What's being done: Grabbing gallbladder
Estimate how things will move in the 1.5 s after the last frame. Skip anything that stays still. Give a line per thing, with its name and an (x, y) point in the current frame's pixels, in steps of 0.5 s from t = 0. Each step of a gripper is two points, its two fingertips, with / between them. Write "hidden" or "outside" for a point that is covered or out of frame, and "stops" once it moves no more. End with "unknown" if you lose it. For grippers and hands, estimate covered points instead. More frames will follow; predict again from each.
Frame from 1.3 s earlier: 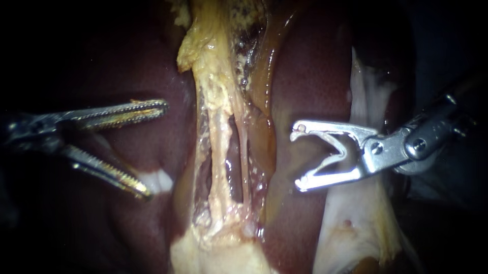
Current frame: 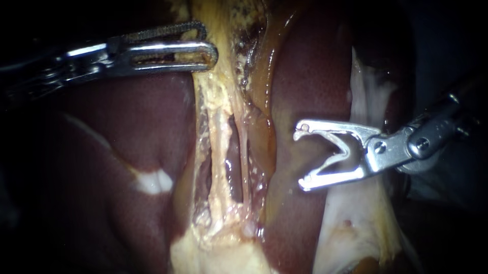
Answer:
left gripper: (204, 29)/(217, 56) (175, 31)/(187, 55) (182, 26)/(195, 52) (190, 28)/(204, 57)

